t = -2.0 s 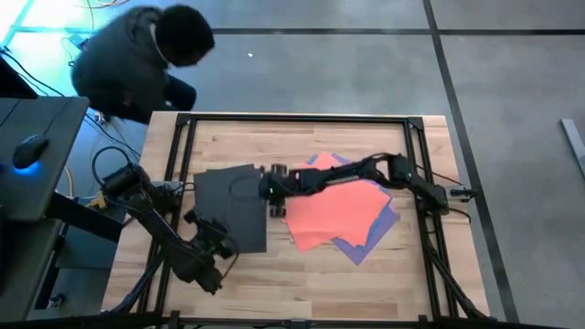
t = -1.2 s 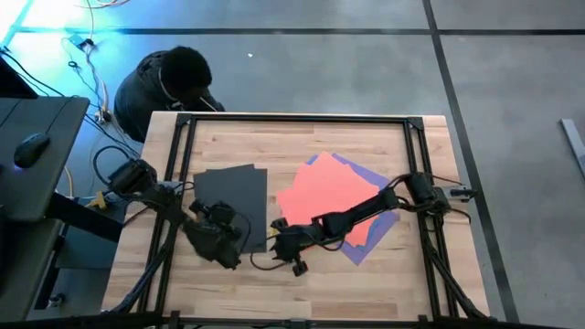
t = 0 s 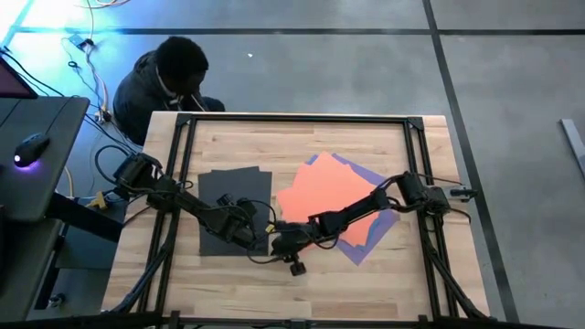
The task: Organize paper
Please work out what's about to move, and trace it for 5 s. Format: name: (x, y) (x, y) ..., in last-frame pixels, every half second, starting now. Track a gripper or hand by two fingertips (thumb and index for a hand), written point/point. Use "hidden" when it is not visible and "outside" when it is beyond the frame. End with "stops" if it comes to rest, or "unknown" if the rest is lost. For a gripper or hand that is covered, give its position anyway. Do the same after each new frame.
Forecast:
hand on the left: outside outside (172, 104)/(177, 111) (118, 27)/(124, 35) (79, 56)/(77, 68) outside outside outside outside outside outside
hand on the right: outside outside (198, 83)/(212, 89) (122, 20)/(130, 27) outside outside outside outside outside outside outside
robot's left gripper: (249, 212)/(249, 212) (249, 212)/(249, 212) (249, 220)/(249, 220) (248, 221)/(248, 221) (249, 220)/(249, 220) (256, 217)/(256, 217) (232, 192)/(232, 192) (234, 197)/(234, 197) (263, 214)/(263, 214) (221, 190)/(221, 190) (196, 217)/(196, 217)
robot's right gripper: (271, 261)/(270, 257) (268, 262)/(268, 262) (261, 261)/(261, 261) (264, 262)/(264, 262) (265, 262)/(265, 262) (264, 258)/(264, 258) (276, 235)/(276, 235) (305, 207)/(305, 207) (312, 231)/(312, 231) (279, 206)/(280, 199) (267, 231)/(265, 224)

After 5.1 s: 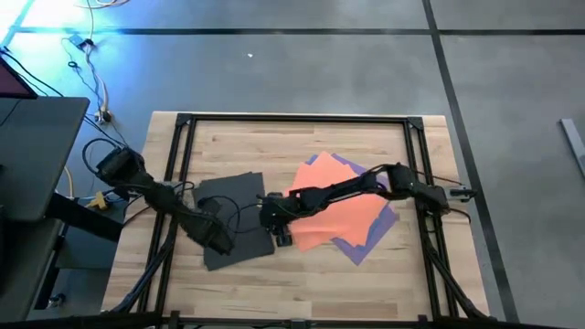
black paper stack: (233, 220) (242, 225) (246, 226) (248, 227) (248, 228) (244, 225) (239, 221) (239, 219) (240, 219) (243, 220) (239, 221)
robot's left gripper: (194, 220)/(194, 220) (189, 236)/(189, 236) (192, 231)/(192, 231) (197, 227)/(197, 227) (208, 210)/(208, 210) (212, 199)/(212, 199) (207, 200)/(207, 200) (213, 202)/(213, 202) stops
robot's right gripper: (270, 233)/(269, 225) (274, 225)/(273, 216) (280, 178)/(280, 178) (277, 183)/(277, 183) (278, 187)/(278, 187) (276, 189)/(276, 189) (277, 185)/(277, 185) stops

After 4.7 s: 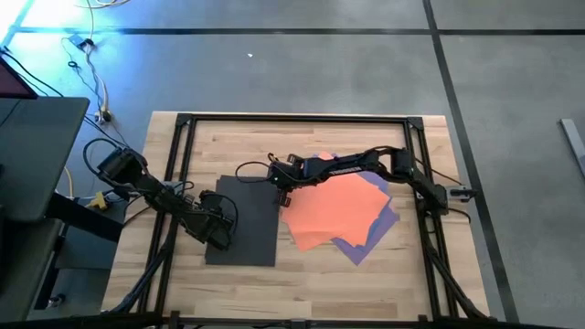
black paper stack: (245, 220) (233, 222) (228, 225) (226, 217) (224, 196) (224, 180) (224, 171) (228, 171) (234, 173) stops
robot's left gripper: (214, 205)/(214, 205) (209, 200)/(209, 200) (221, 210)/(221, 210) (226, 221)/(226, 221) (225, 201)/(225, 201) (225, 185)/(225, 185) (228, 173)/(228, 173) (229, 171)/(229, 171) (245, 176)/(245, 176) (247, 174)/(247, 174) (265, 178)/(266, 178)
robot's right gripper: (279, 184)/(279, 184) (280, 181)/(280, 181) (277, 183)/(277, 183) (280, 186)/(280, 186) (306, 220)/(306, 220) (322, 248)/(322, 248) (333, 254)/(333, 254) (335, 258)/(335, 258) (335, 257)/(335, 257) (334, 256)/(334, 256) (341, 239)/(341, 238)

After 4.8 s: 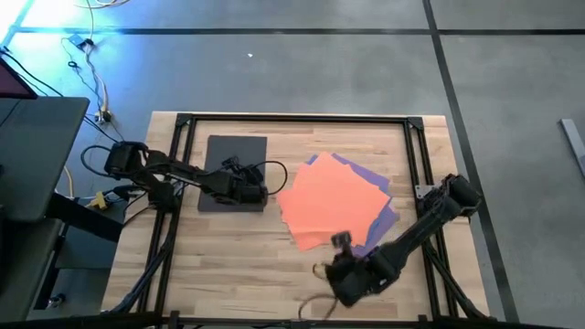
orange paper sheet: (324, 210) (324, 210) (324, 210) (323, 208) (324, 202) (300, 233) (271, 263) (256, 264) (260, 256) (261, 255) (254, 262)
robot's left gripper: (252, 171)/(252, 171) (279, 183)/(279, 183) (280, 169)/(281, 170) (282, 172)/(282, 172) (288, 177)/(288, 177) (277, 188)/(277, 188) (269, 202)/(269, 202) (264, 218)/(264, 218) stops
robot's right gripper: (333, 259)/(333, 259) (324, 245)/(324, 236) (305, 249)/(303, 232) (304, 238)/(304, 232) (309, 223)/(309, 223) (312, 273)/(312, 273) (268, 298)/(268, 298) (261, 299)/(261, 299) (273, 299)/(265, 292) (274, 277)/(269, 264) (273, 265)/(273, 265)

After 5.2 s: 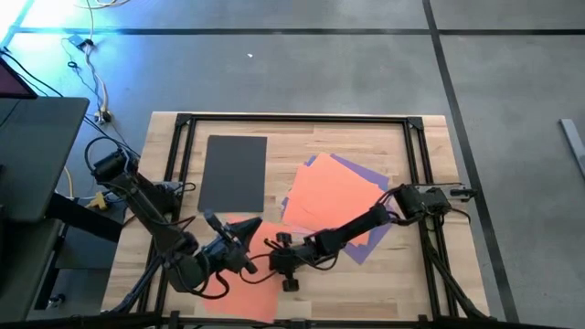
orange paper sheet: (250, 267) (244, 254) (239, 263) (235, 262) stops
orange paper sheet: (337, 195) (337, 195) (337, 195) (337, 195) (337, 195) (337, 195) (337, 195) (337, 195) (337, 195) (332, 195) (324, 197)
robot's left gripper: (261, 218)/(261, 218) (261, 218)/(261, 218) (261, 218)/(261, 218) (261, 218)/(261, 218) (261, 217)/(261, 218) (261, 217)/(261, 217) (261, 218)/(261, 218) (250, 230)/(250, 230) (251, 227)/(251, 227) (256, 219)/(256, 219) (256, 219)/(256, 219)
robot's right gripper: (273, 269)/(273, 269) (262, 251)/(262, 251) (262, 265)/(262, 265) (255, 254)/(255, 254) (255, 259)/(255, 259) (254, 260)/(254, 260) (248, 257)/(248, 257) (277, 222)/(276, 218) (314, 217)/(314, 213) (307, 212)/(311, 198) (310, 206)/(312, 202)

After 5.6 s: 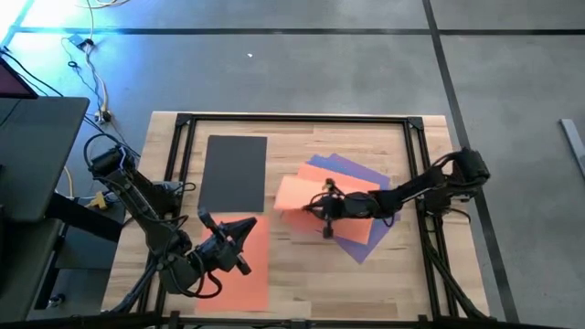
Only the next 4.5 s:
orange paper sheet: (314, 198) (272, 233) (244, 254) (238, 255) (232, 257) (229, 258) (233, 260) (239, 268) (238, 263) (232, 253)
robot's right gripper: (302, 209)/(302, 209) (255, 270)/(255, 270) (252, 290)/(252, 290) (247, 294)/(245, 294) (257, 290)/(244, 285) (263, 273)/(256, 267) (270, 271)/(270, 271) (284, 271)/(284, 271) (274, 266)/(274, 266) (266, 243)/(266, 243)

